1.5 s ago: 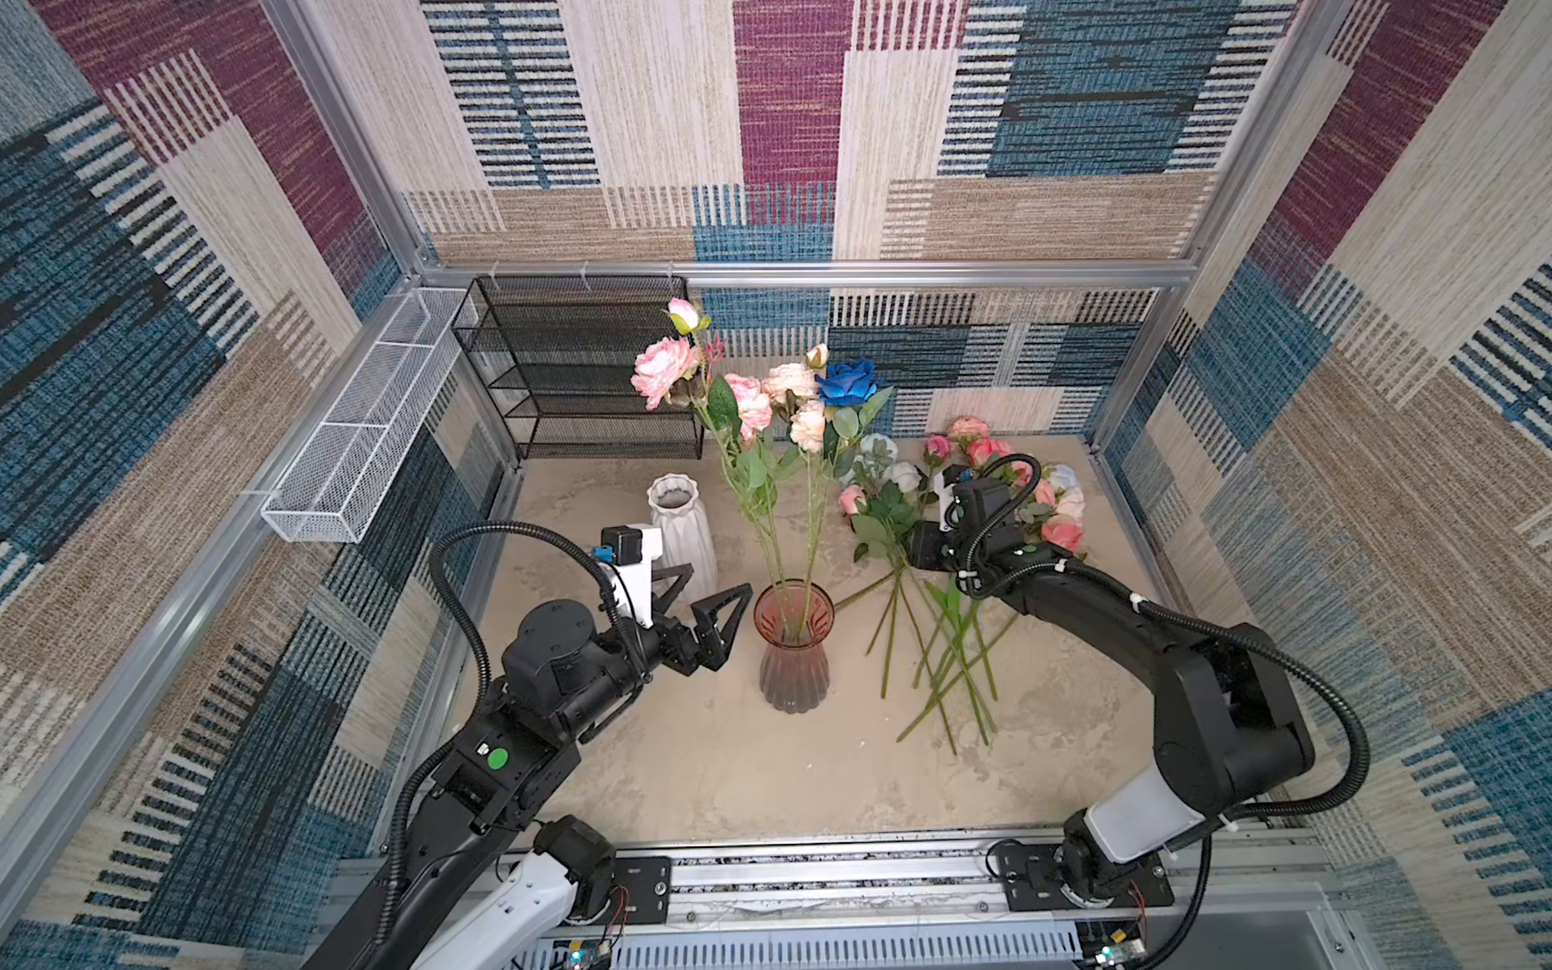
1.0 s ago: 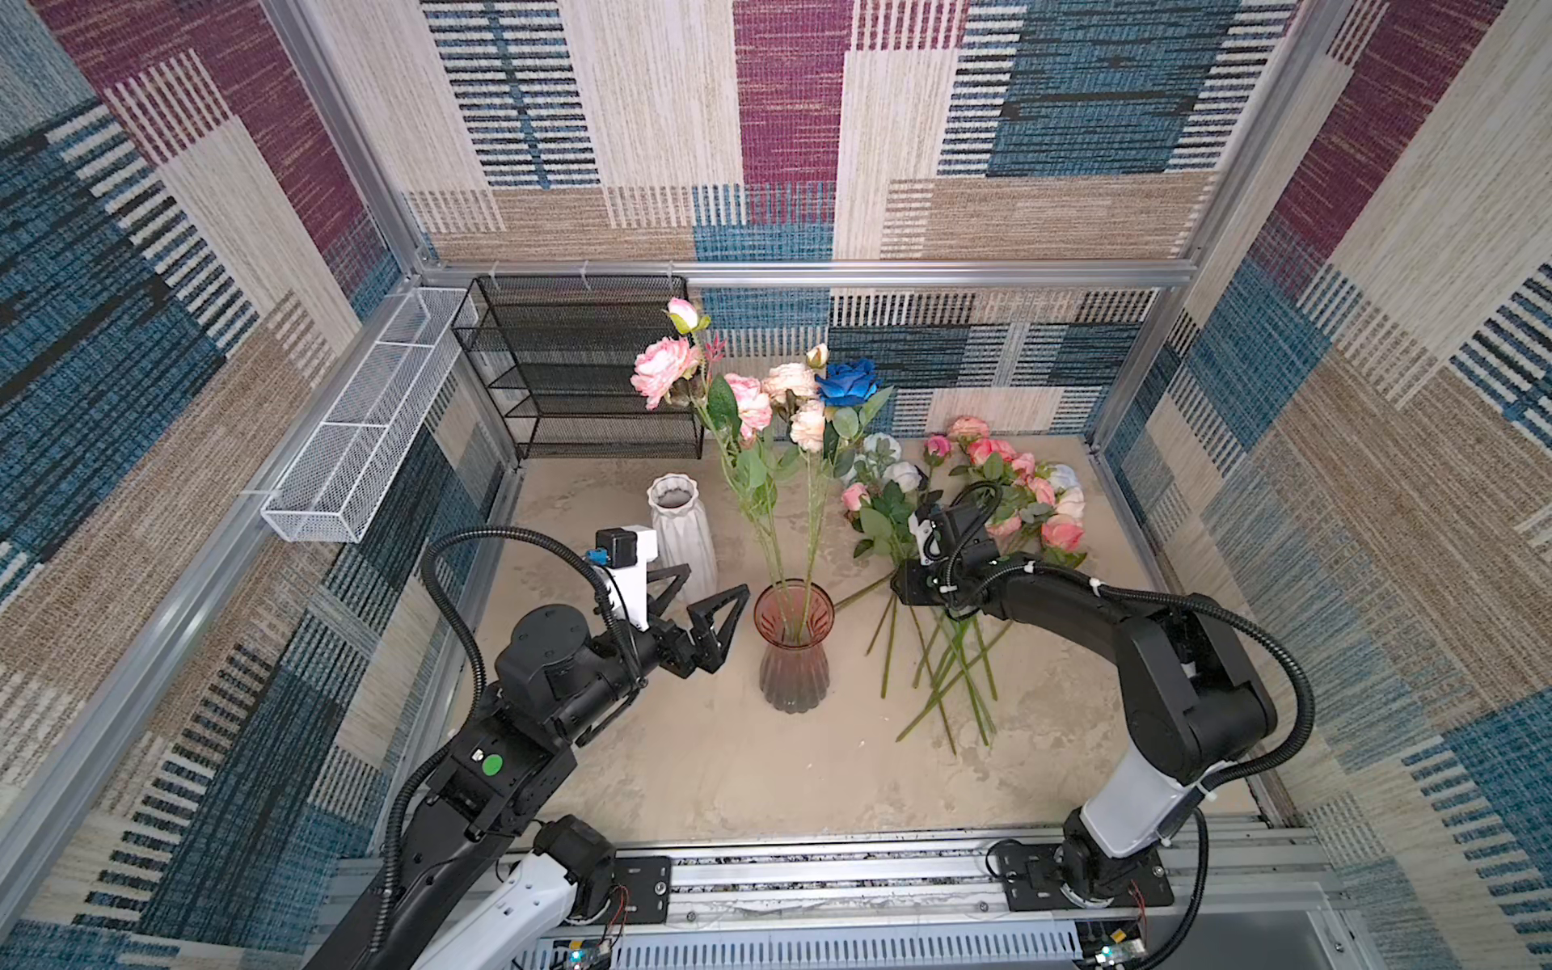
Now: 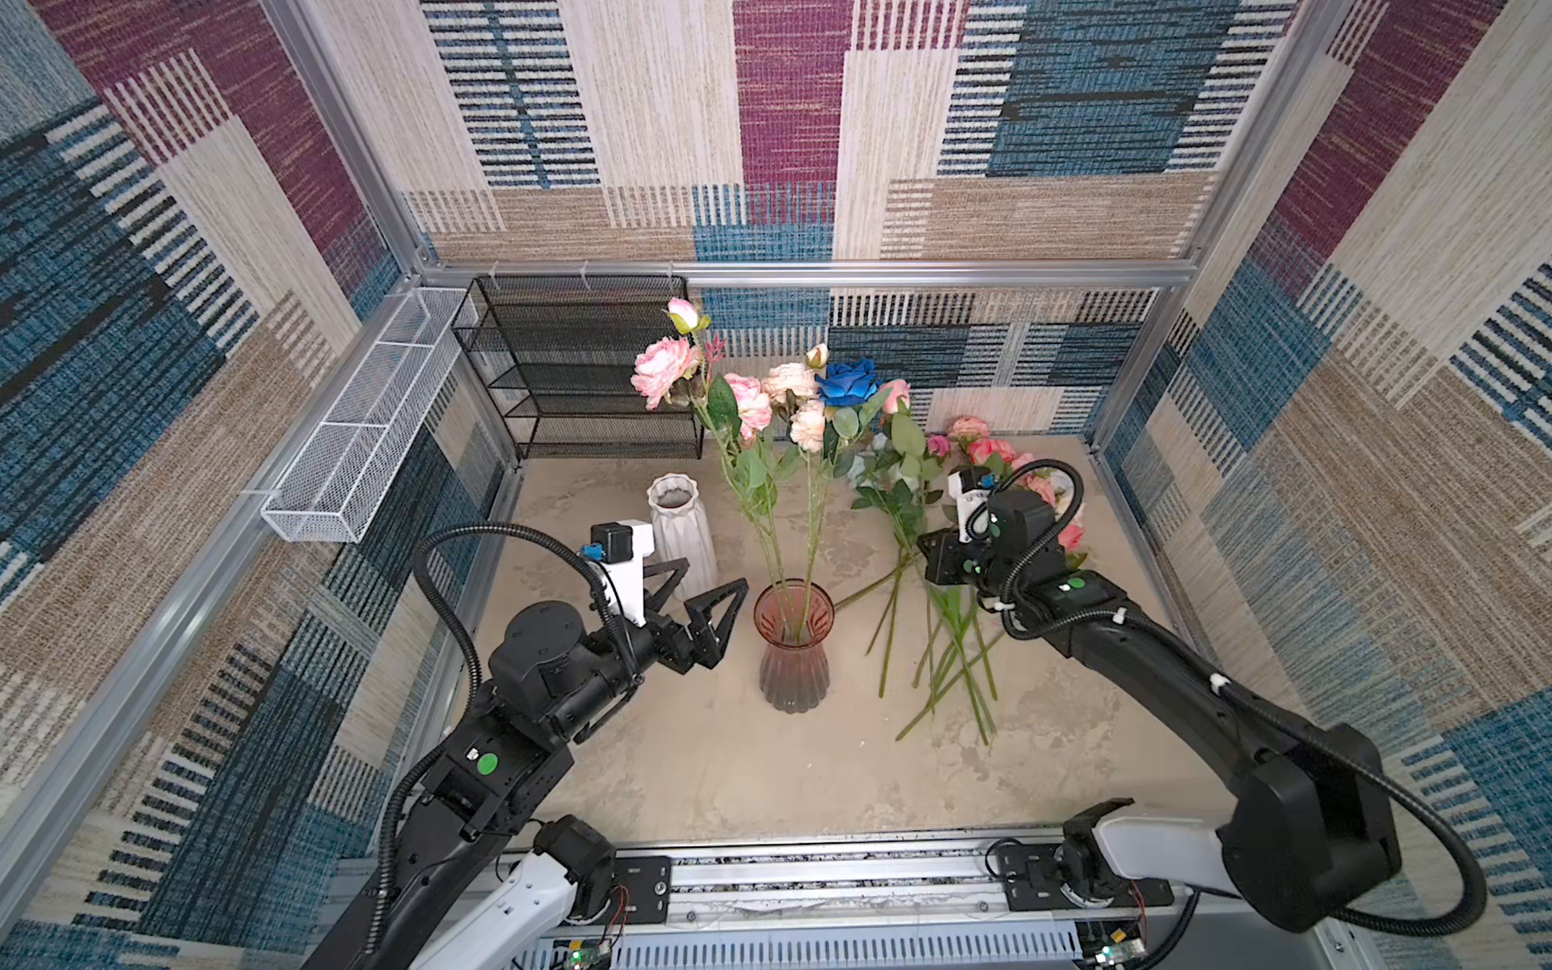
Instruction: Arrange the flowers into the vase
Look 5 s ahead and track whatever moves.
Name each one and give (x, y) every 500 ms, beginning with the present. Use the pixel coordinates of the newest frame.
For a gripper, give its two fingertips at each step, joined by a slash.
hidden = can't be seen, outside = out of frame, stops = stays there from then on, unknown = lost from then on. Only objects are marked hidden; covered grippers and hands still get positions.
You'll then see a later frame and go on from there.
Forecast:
pink rose: (912, 502) (878, 445) (845, 388) (815, 393) (792, 490) (775, 532) stops
light blue flower spray: (919, 558) (919, 558) (919, 558) (919, 558) (919, 558) (919, 558) (919, 558) (920, 557) (921, 555) (923, 554) (940, 507)
robot's right gripper: (918, 540)/(921, 540) (973, 455)/(976, 454) (873, 429)/(874, 427) (793, 472)/(795, 470) (779, 542)/(787, 533) (787, 580)/(811, 551) (836, 597)/(856, 587) (909, 574)/(926, 577) (916, 574)/(933, 575) (920, 573)/(924, 573) (939, 540)/(942, 541)

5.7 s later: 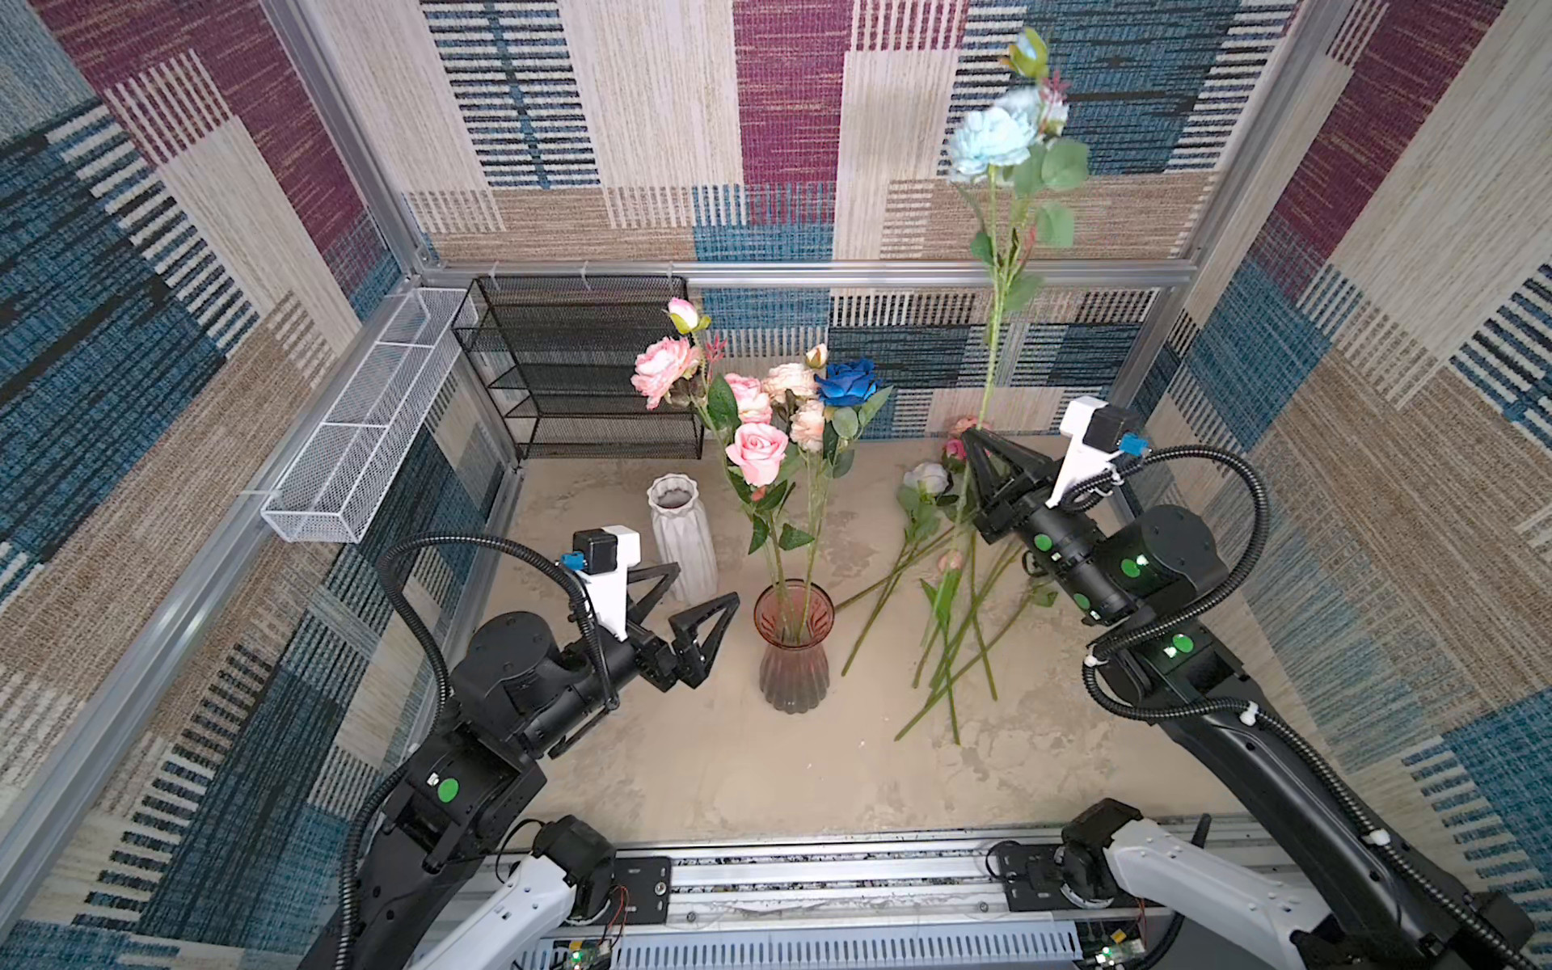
light blue flower spray: (1002, 303) (861, 255) (763, 322) (734, 415) (711, 454) (669, 483) stops
robot's left gripper: (679, 568)/(737, 597) (677, 568)/(735, 598) (680, 568)/(738, 597) (684, 568)/(742, 596) (692, 568)/(748, 593) (729, 570)/(752, 582) (734, 572)/(757, 584) stops
robot's right gripper: (964, 433)/(967, 432) (843, 426)/(845, 423) (780, 498)/(783, 495) (772, 569)/(795, 540) (807, 598)/(833, 569) (812, 588)/(834, 572) (900, 552)/(932, 558) (904, 554)/(926, 563) (932, 610)/(953, 618) (938, 633)/(948, 636) (938, 573)/(954, 577)

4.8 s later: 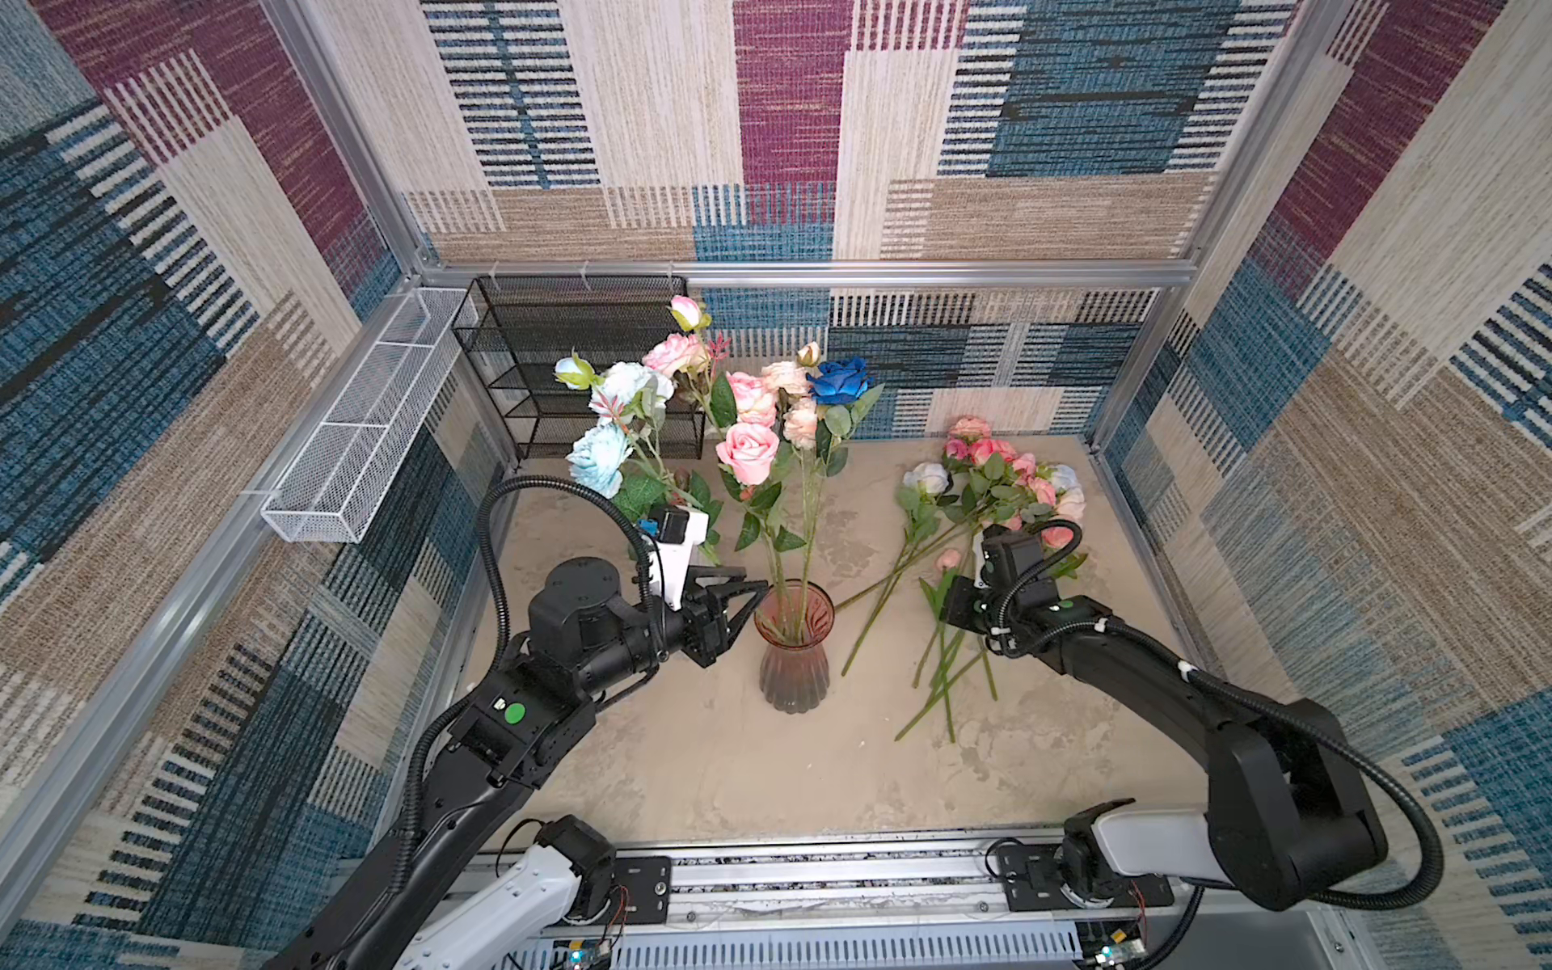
pink tulip: (943, 638) (943, 638) (943, 638) (953, 548) (891, 468) (842, 486) (843, 539) (847, 577) (837, 589) (827, 608) (829, 604)
robot's left gripper: (743, 573)/(766, 586) (743, 573)/(766, 586) (744, 574)/(766, 587) (744, 574)/(766, 587) (745, 570)/(767, 583) (747, 569)/(770, 582) (747, 569)/(770, 582) (747, 569)/(770, 582) (748, 569)/(771, 582) (749, 568)/(773, 582) (726, 536)/(756, 564)
robot's right gripper: (945, 600)/(947, 601) (935, 619)/(951, 624) (937, 639)/(942, 640) (940, 538)/(942, 538) (858, 445)/(861, 444) (825, 505)/(827, 504) (796, 575)/(817, 556) (819, 606)/(847, 584) (794, 601)/(837, 579) (835, 637)/(878, 611) (905, 551)/(939, 550)

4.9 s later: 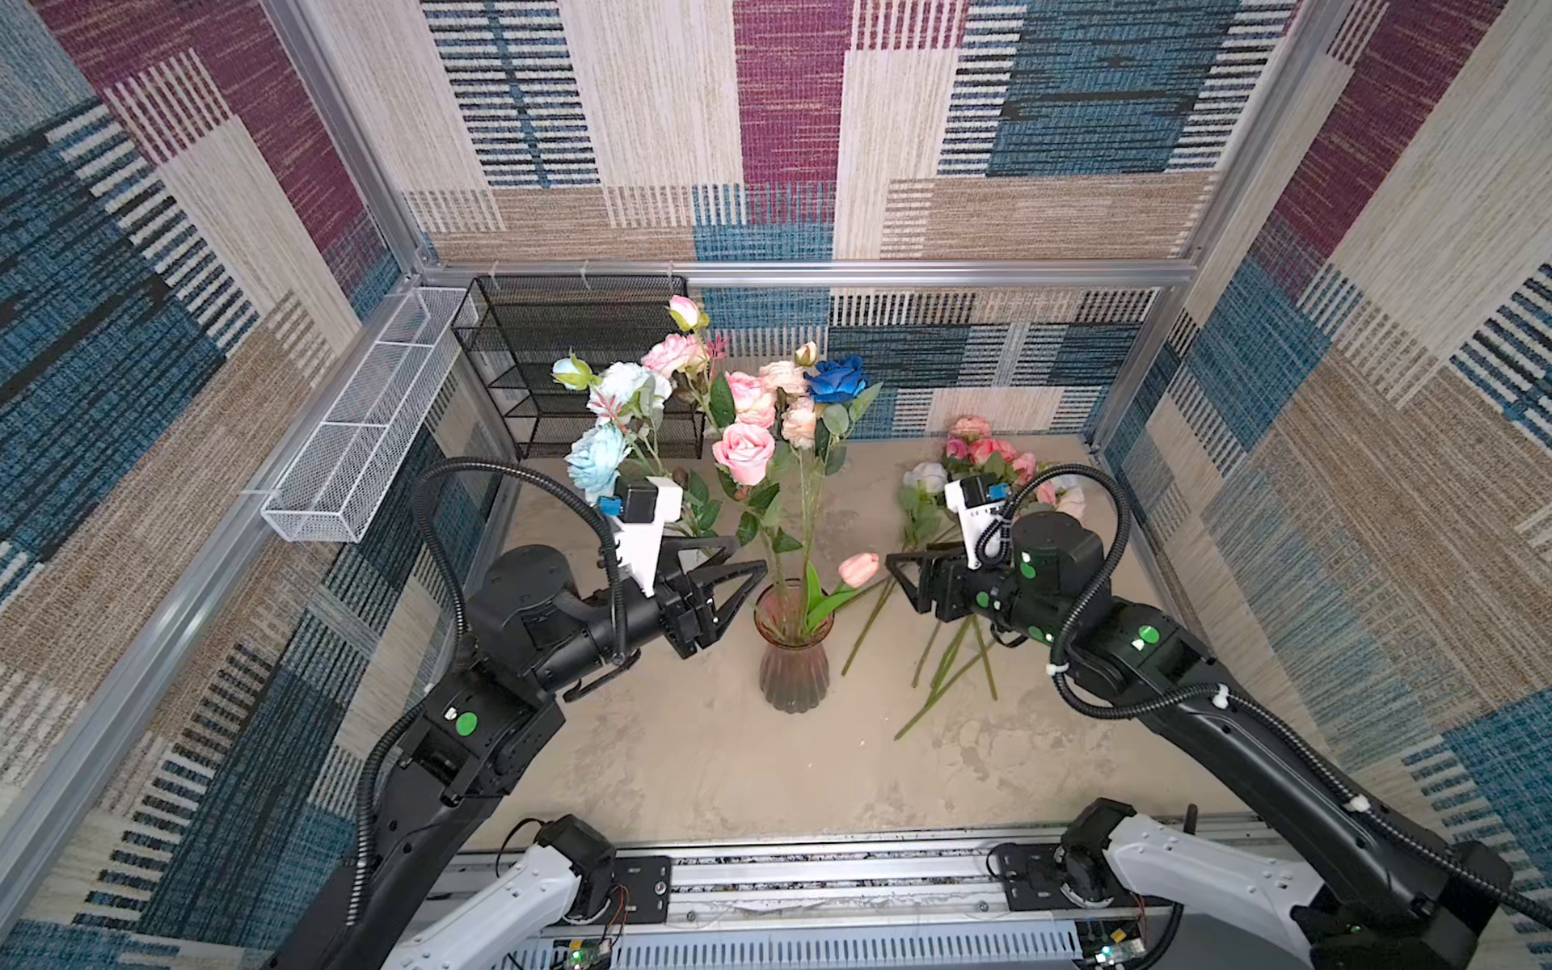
bluish white rose: (900, 558) (900, 558) (900, 558) (906, 560) (931, 526) (951, 458) (893, 423) (840, 411) (825, 405) (819, 401) (813, 433)
robot's left gripper: (736, 543)/(764, 567) (696, 559)/(736, 607) (687, 569)/(733, 622) (689, 568)/(734, 615) (693, 559)/(738, 607) (720, 536)/(756, 586) (785, 504)/(801, 540) (837, 531)/(844, 553) (854, 543)/(856, 548) (837, 514)/(839, 517) (837, 508)/(840, 511)
robot's right gripper: (887, 561)/(925, 552) (911, 547)/(932, 555) (894, 551)/(909, 558) (897, 559)/(899, 560) (916, 525)/(918, 525) (962, 479)/(964, 479) (870, 489)/(871, 486) (833, 485)/(833, 481) (822, 490)/(823, 487) (896, 516)/(911, 471) (956, 519)/(975, 478)

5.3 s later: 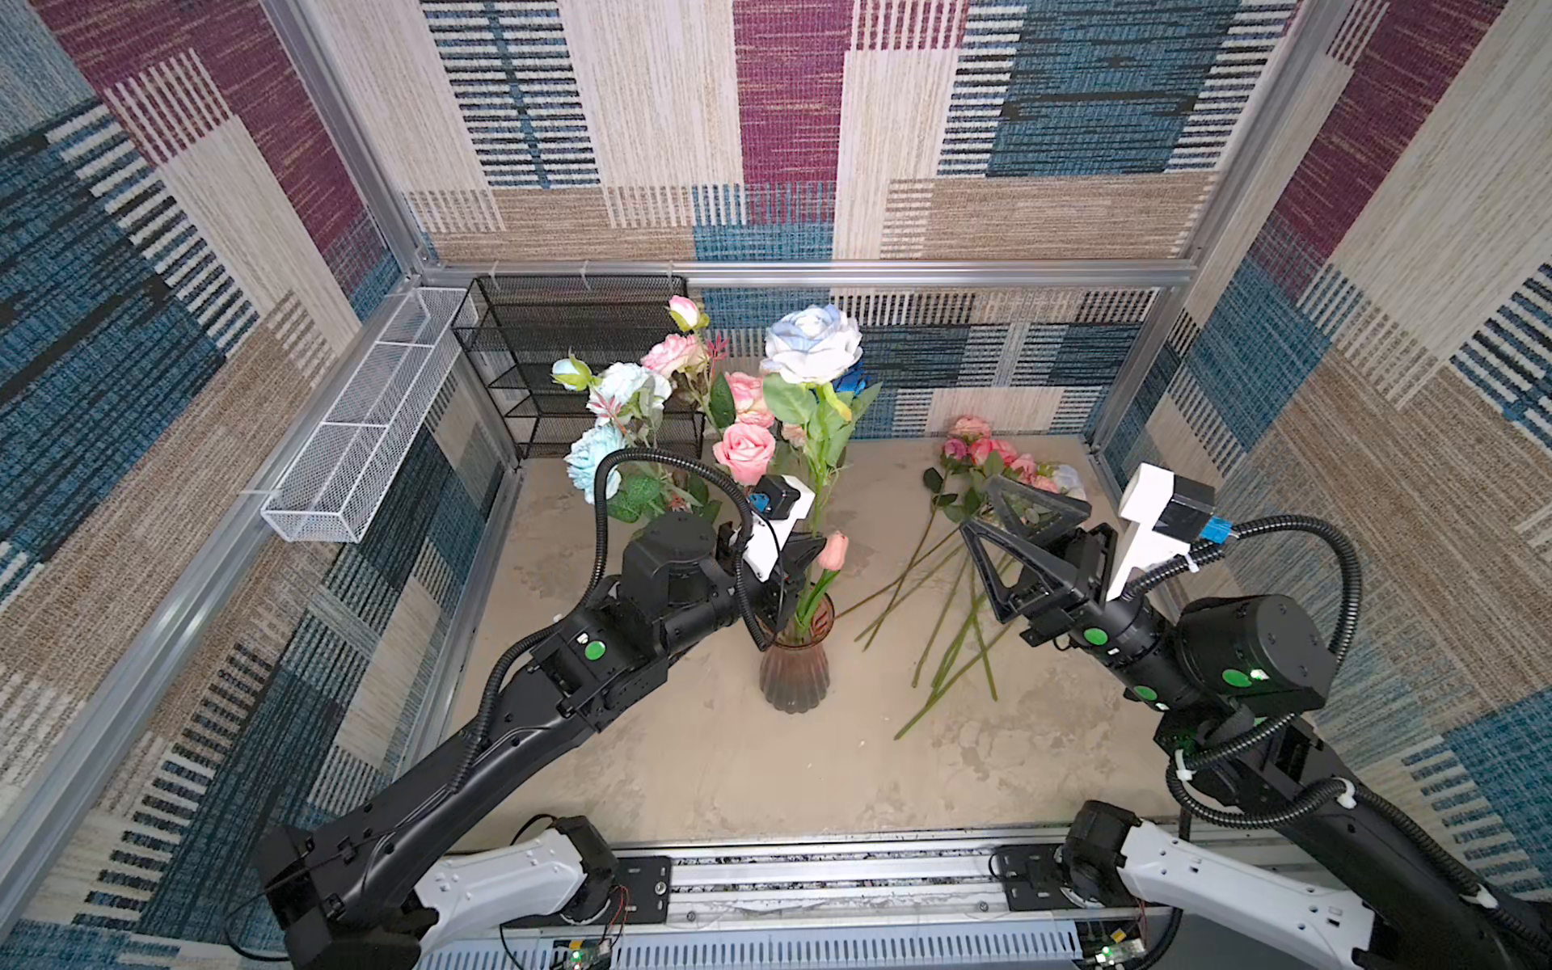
bluish white rose: (810, 461) (781, 432) (775, 445) (780, 482) (794, 508) (802, 521) (803, 532) (804, 541) stops
robot's left gripper: (820, 539)/(823, 542) (818, 508)/(821, 510) (803, 532)/(806, 534) (800, 552)/(808, 557) (791, 535)/(815, 552) (804, 557)/(806, 559) (810, 584)/(812, 585) (791, 574)/(827, 596) (759, 528)/(798, 562) (696, 585)/(733, 621) (681, 614)/(720, 639)
robot's right gripper: (961, 521)/(982, 481) (956, 520)/(978, 482) (962, 525)/(984, 486) (970, 529)/(991, 489) (951, 536)/(975, 497) (944, 539)/(968, 502) (943, 542)/(966, 507) (950, 545)/(972, 510) (941, 549)/(966, 515) (910, 571)/(935, 568) (947, 557)/(972, 569)

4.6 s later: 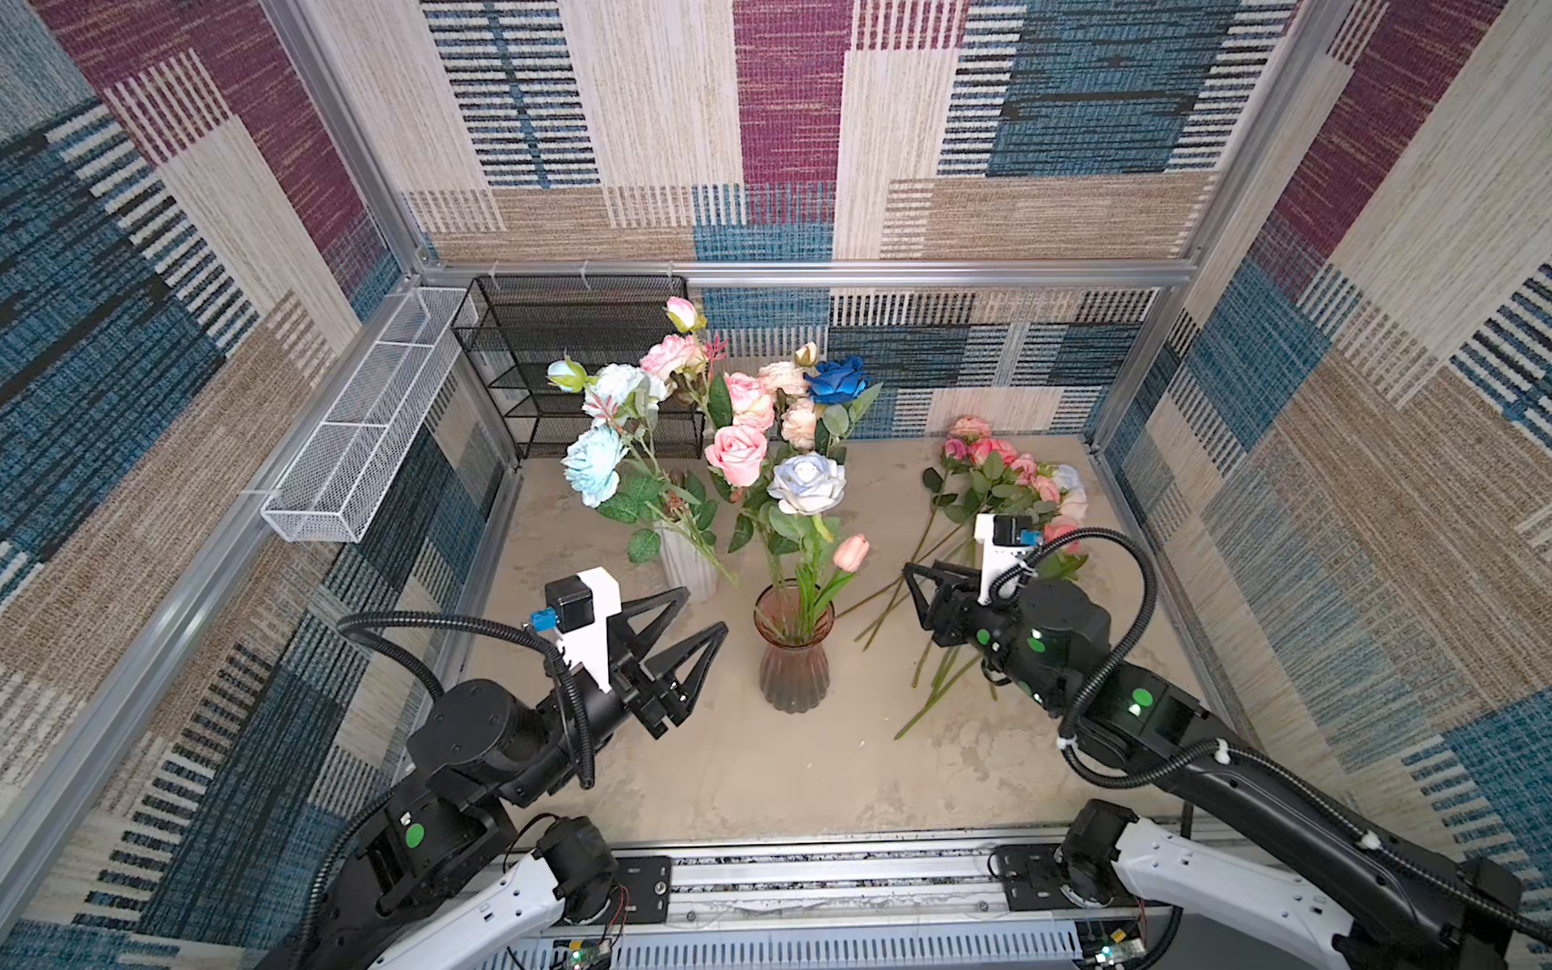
coral flower spray: (968, 533) (968, 533) (968, 533) (972, 540) (974, 541) (975, 541) (984, 537) (995, 532) (990, 509) (961, 460) (932, 410)
robot's right gripper: (907, 567)/(934, 566) (945, 553)/(969, 565) (936, 518)/(952, 530) (939, 531)/(951, 541) (951, 527)/(965, 537) (950, 572)/(961, 580) (944, 571)/(956, 580) (947, 578)/(948, 579) (981, 545)/(984, 546) (996, 469)/(999, 469) (872, 502)/(874, 499)

